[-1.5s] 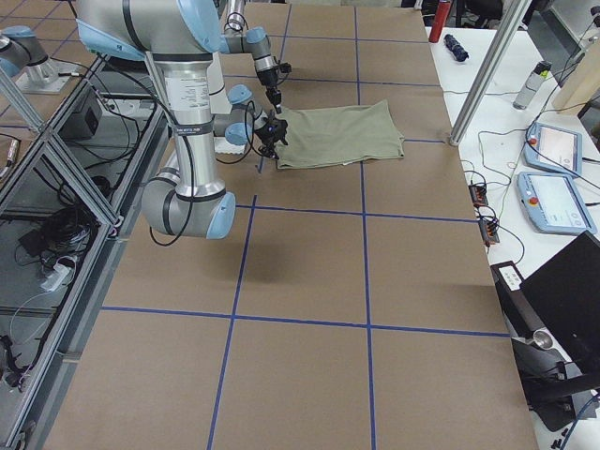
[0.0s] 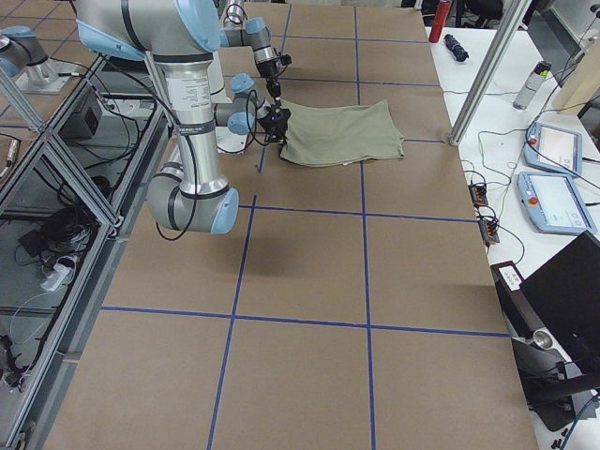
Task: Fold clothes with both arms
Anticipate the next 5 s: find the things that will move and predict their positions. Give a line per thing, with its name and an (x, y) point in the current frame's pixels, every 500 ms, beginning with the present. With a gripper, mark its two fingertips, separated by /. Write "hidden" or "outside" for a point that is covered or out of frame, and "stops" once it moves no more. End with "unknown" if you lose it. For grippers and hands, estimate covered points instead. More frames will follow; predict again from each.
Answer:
olive green shirt: (339, 133) (333, 133) (326, 132) (322, 132) (326, 131) (329, 130) (332, 129) stops
robot's left gripper: (279, 107)/(279, 107) (267, 72)/(268, 72) (276, 73)/(277, 73) (311, 90)/(311, 90) (333, 92)/(333, 93) (345, 91)/(345, 92) (352, 95)/(352, 95) (356, 94)/(356, 96) (354, 87)/(353, 95) stops
robot's right gripper: (287, 141)/(286, 142) (270, 110)/(270, 111) (283, 108)/(282, 109) (320, 126)/(319, 127) (334, 132)/(334, 133) (345, 133)/(345, 133) (350, 135)/(350, 136) (355, 136)/(352, 141) (356, 122)/(350, 137) (337, 122)/(333, 136) (345, 135)/(342, 147)

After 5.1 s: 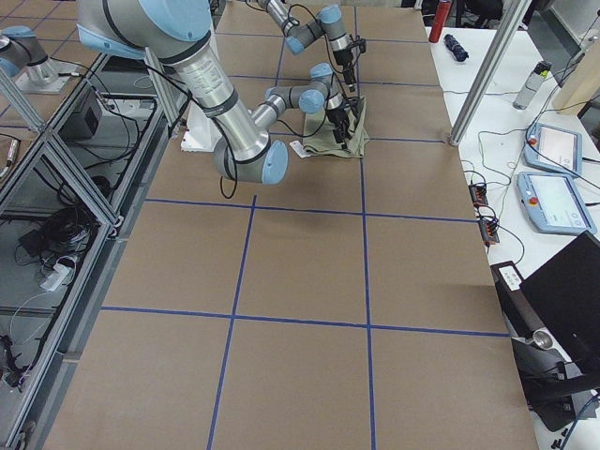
robot's left gripper: (354, 85)/(353, 93) (354, 85)/(352, 93) (351, 89)/(350, 97) (348, 98)/(347, 110) (369, 94)/(370, 107) (385, 80)/(385, 93) (378, 49)/(375, 61) (375, 5)/(367, 16) outside outside outside
robot's right gripper: (349, 137)/(346, 149) (387, 149)/(383, 160) (389, 129)/(386, 142) (387, 125)/(385, 139) (387, 125)/(385, 139) (385, 127)/(384, 141) (390, 142)/(394, 158) (395, 176)/(407, 196) (365, 246)/(373, 275) (336, 278)/(336, 312) (328, 281)/(327, 315)

